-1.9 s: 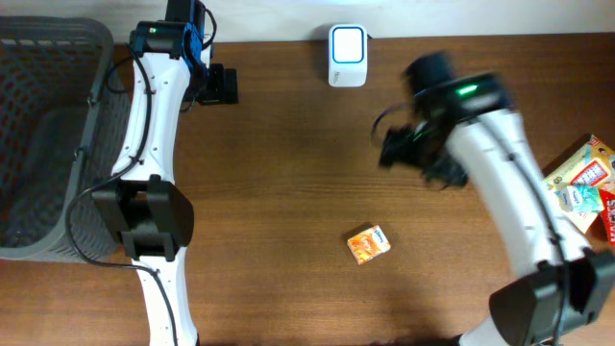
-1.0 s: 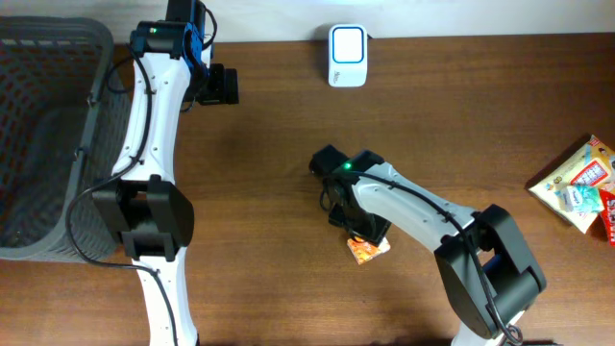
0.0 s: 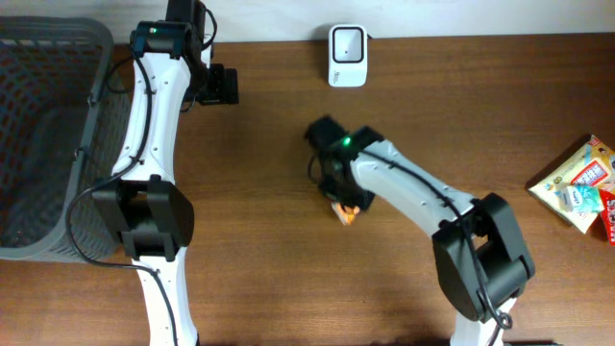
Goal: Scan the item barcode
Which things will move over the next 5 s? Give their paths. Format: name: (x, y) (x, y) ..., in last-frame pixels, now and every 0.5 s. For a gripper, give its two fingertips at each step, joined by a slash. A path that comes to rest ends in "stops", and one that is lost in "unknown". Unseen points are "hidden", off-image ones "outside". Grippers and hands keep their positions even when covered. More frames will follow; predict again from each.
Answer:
small orange tissue pack: (346, 209) (326, 147) (326, 145) (327, 144) (327, 144) (327, 144) (326, 145) (318, 145) (313, 143) stops
robot's left gripper: (185, 104)/(231, 100) (185, 104)/(231, 100) (185, 104)/(231, 100) (234, 126)/(269, 118) (321, 131)/(321, 131) (321, 133)/(321, 133) (318, 146)/(318, 146) (309, 148)/(309, 148) (290, 146)/(290, 146) (214, 80)/(264, 73) (194, 77)/(243, 68)
robot's right gripper: (347, 197)/(349, 198) (326, 152)/(353, 160) (411, 121)/(451, 145) (443, 121)/(481, 149) stops

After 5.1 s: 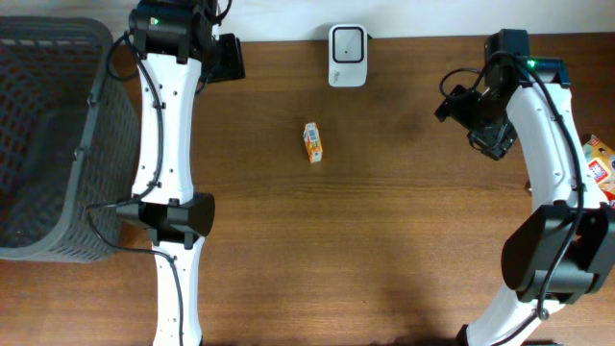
small orange tissue pack: (312, 142) (312, 142) (312, 142) (317, 143) (322, 143) (327, 142) (332, 141) hidden hidden hidden hidden
robot's left gripper: (204, 76)/(236, 71) (253, 113)/(253, 113) (232, 122)/(232, 122) (275, 136)/(275, 136) (316, 139)/(316, 139) (319, 118)/(319, 118) (191, 83)/(240, 75) (185, 87)/(234, 78) stops
robot's right gripper: (443, 121)/(481, 149) (443, 121)/(481, 149) (443, 121)/(481, 149) (443, 121)/(481, 149) (443, 121)/(481, 149) (443, 121)/(481, 149) (442, 104)/(477, 134) (400, 85)/(435, 112) (311, 147)/(331, 141) (320, 146)/(333, 139) (331, 146)/(331, 146)

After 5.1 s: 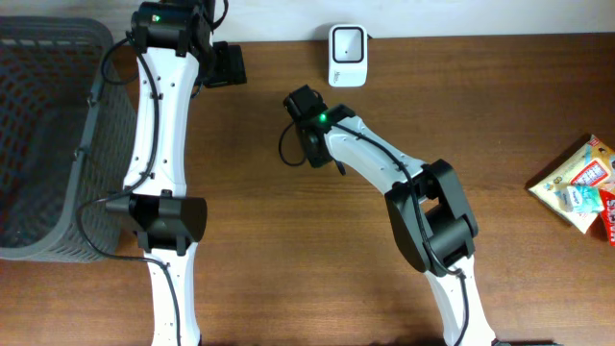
small orange tissue pack: hidden hidden hidden (353, 41) (437, 99) (522, 157) (589, 203) (587, 206) hidden hidden hidden
robot's right gripper: (333, 147)/(333, 147) (334, 67)/(334, 67) (339, 23)/(339, 23) (340, 29)/(341, 29) (448, 50)/(448, 50) (582, 173)/(585, 176) (588, 157)/outside (531, 145)/(585, 185) (433, 236)/(491, 248) (427, 234)/(485, 245) (445, 221)/(505, 233)

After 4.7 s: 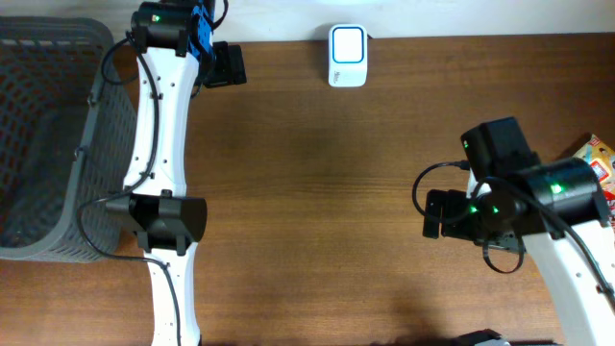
robot's right gripper: (428, 223)/(485, 234) (465, 232)/(527, 245) (488, 248)/(545, 264) (454, 223)/(502, 233) (446, 211)/(491, 220) (442, 205)/(487, 211) (434, 209)/(482, 209) stops

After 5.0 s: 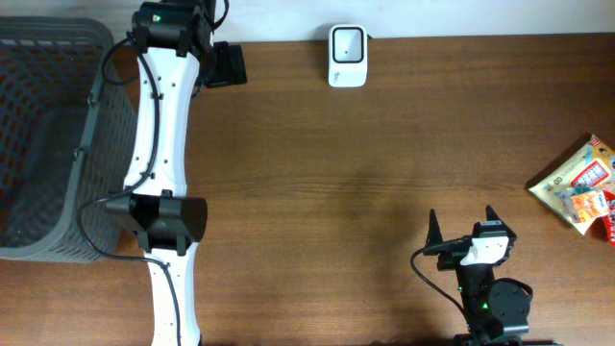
robot's left gripper: (185, 87)/(234, 78) (185, 89)/(234, 80) (186, 84)/(235, 76) (170, 122)/(224, 125) (161, 196)/(215, 200) (135, 216)/(191, 211) (142, 218)/(196, 215) (144, 220)/(198, 218) (142, 224)/(193, 216) (146, 223)/(198, 216) (146, 222)/(198, 216)

